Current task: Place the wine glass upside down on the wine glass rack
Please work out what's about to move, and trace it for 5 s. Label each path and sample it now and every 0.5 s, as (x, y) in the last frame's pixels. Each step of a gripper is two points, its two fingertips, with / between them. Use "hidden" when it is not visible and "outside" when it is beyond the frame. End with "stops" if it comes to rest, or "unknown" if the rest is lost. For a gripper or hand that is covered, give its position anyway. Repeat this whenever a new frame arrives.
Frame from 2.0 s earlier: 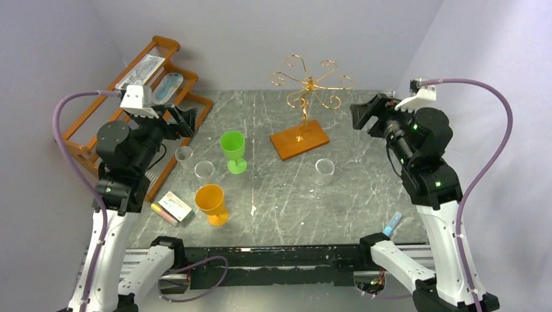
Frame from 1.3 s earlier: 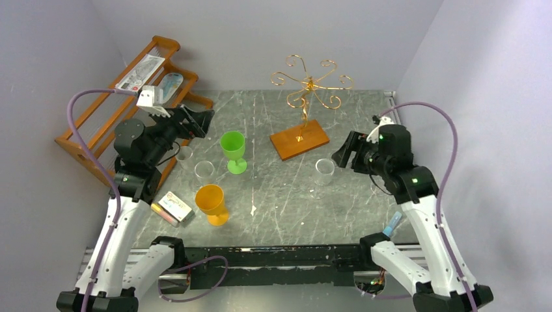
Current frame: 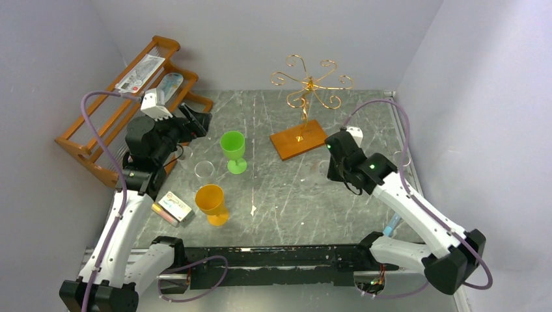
clear wine glass: (323, 177) (300, 150) (281, 143) (263, 144) (260, 140) (258, 137) (256, 136) (255, 139) (251, 142) (250, 153) (251, 162)
robot's left gripper: (188, 119)/(210, 114) (210, 130)/(221, 117) (237, 139)/(240, 124) (246, 140)/(245, 125) (239, 128)/(237, 118) (236, 118)/(235, 114) (235, 113)/(235, 113) (237, 113)/(237, 112) (245, 116)/(245, 116) (251, 135)/(251, 136) (253, 144)/(253, 145)
robot's right gripper: (331, 172)/(333, 172) (315, 148)/(316, 149) (298, 134)/(300, 134) (276, 142)/(277, 142) (272, 138)/(274, 138) (270, 137)/(272, 137) (267, 138)/(269, 138) (273, 155)/(286, 151) (281, 160)/(294, 151) (253, 163)/(264, 153) (246, 159)/(253, 152)

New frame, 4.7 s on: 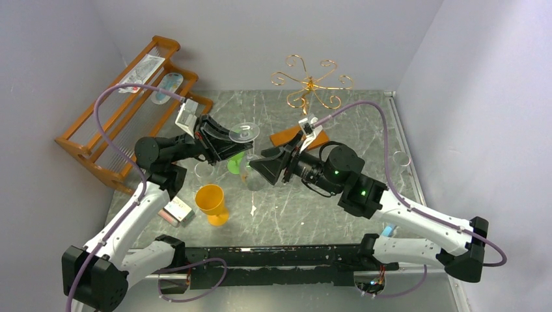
clear wine glass: (251, 161) (251, 162) (251, 163) (253, 164) (268, 161) (308, 147) (306, 137) (302, 130) (298, 124) (295, 122) (293, 120)
robot's left gripper: (252, 143)/(252, 143) (253, 147)/(253, 147) (254, 144)/(254, 145) (256, 142)/(257, 143) (252, 127)/(259, 142) (240, 119)/(254, 134) stops
robot's right gripper: (250, 161)/(261, 152) (244, 159)/(247, 154) (244, 156)/(246, 153) (247, 152)/(248, 152) (263, 153)/(264, 153) (313, 137)/(313, 137) (309, 124)/(310, 124) (306, 114)/(306, 114) (301, 111)/(302, 111) (297, 109)/(297, 109) (293, 108)/(293, 108)

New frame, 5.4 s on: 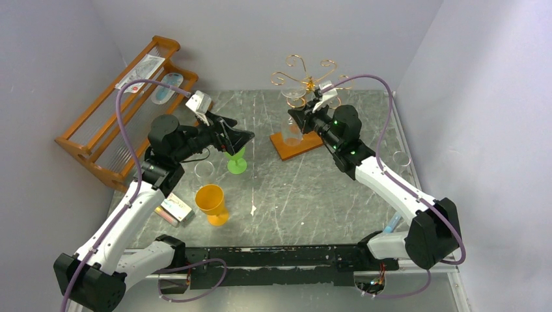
green wine glass: (234, 151) (234, 151) (234, 151) (234, 151) (234, 151) (234, 151) (238, 151) (244, 151) (249, 152) (256, 131) (264, 104)
robot's left gripper: (237, 122)/(253, 133) (237, 122)/(254, 133) (237, 122)/(254, 133) (237, 122)/(254, 133) (236, 122)/(253, 133) (226, 119)/(246, 127) (237, 137)/(253, 143) (242, 147)/(247, 149) (258, 156)/(259, 156) (247, 137)/(247, 138) (253, 115)/(253, 115)
robot's right gripper: (291, 109)/(291, 109) (290, 115)/(290, 115) (296, 114)/(297, 114) (297, 116)/(300, 114) (296, 122)/(308, 116) (308, 139)/(320, 135) (316, 150)/(326, 155) (314, 158)/(324, 163) (314, 159)/(323, 164) (312, 153)/(320, 156) (317, 141)/(322, 139)

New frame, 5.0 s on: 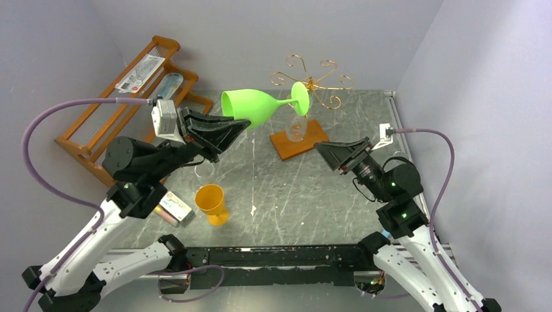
green wine glass: (261, 105) (292, 97) (312, 90) (312, 90) (315, 91) (316, 97) (311, 125) (302, 148) (305, 161) (303, 160) (297, 160)
robot's left gripper: (250, 118)/(250, 119) (278, 106)/(278, 106) (294, 104)/(295, 104) (297, 105)/(297, 105) (299, 108)/(299, 108) (300, 119)/(300, 123) (265, 129)/(273, 154) (270, 132)/(281, 150) (297, 151)/(306, 155) (301, 152)/(307, 147) (301, 152)/(301, 152)
robot's right gripper: (316, 142)/(321, 141) (321, 124)/(319, 123) (345, 97)/(338, 98) (344, 85)/(335, 86) (340, 83)/(334, 82) (335, 83)/(335, 83) (335, 105)/(335, 104) (309, 133)/(309, 133) (307, 150)/(308, 149) (304, 152)/(305, 151) (299, 155)/(299, 155)

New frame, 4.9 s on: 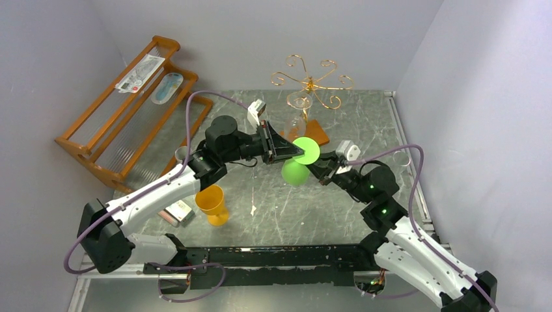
green wine glass: (299, 162) (274, 146) (255, 127) (264, 106) (277, 90) (285, 87) (284, 84) (277, 82) (276, 87) (273, 95) (277, 98)
robot's left gripper: (303, 152)/(303, 152) (275, 139)/(275, 139) (259, 123)/(259, 122) (267, 100)/(267, 100) (280, 83)/(281, 83) (287, 77)/(287, 77) (286, 74)/(286, 74) (278, 69)/(278, 69) (276, 75)/(276, 75) (278, 82)/(279, 80) (276, 90)/(280, 84)
robot's right gripper: (300, 155)/(300, 154) (289, 166)/(299, 149) (288, 164)/(298, 150) (295, 133)/(304, 130) (305, 121)/(314, 123) (307, 121)/(316, 123) (308, 122)/(316, 124) (307, 123)/(316, 125) (313, 123)/(322, 126) (311, 125)/(320, 128) (324, 124)/(335, 128)

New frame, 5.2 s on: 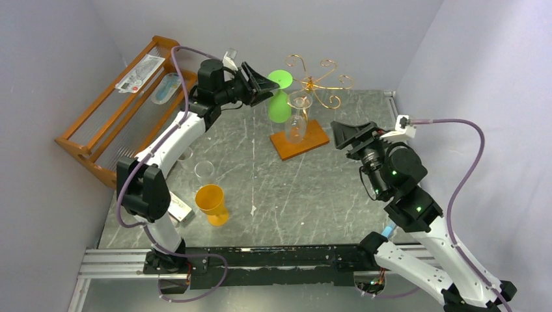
slim clear glass: hidden hidden hidden hidden (394, 167) (389, 169) (365, 169) (340, 170) (320, 167) (300, 163) (281, 158)
robot's left gripper: (273, 94)/(279, 87) (252, 99)/(261, 92) (225, 109)/(243, 110) (220, 115)/(240, 118) (218, 115)/(239, 118) (218, 117)/(239, 119) (218, 107)/(238, 110) (210, 117)/(230, 115) (207, 137)/(224, 125) (216, 151)/(231, 135) (218, 153)/(233, 137)
robot's right gripper: (334, 121)/(348, 127) (359, 117)/(382, 128) (379, 123)/(405, 137) (398, 137)/(412, 147) (391, 149)/(398, 154) (393, 152)/(393, 152) (400, 138)/(400, 138) (360, 154)/(360, 155) (338, 155)/(338, 155) (316, 154)/(317, 154) (286, 154)/(286, 154)

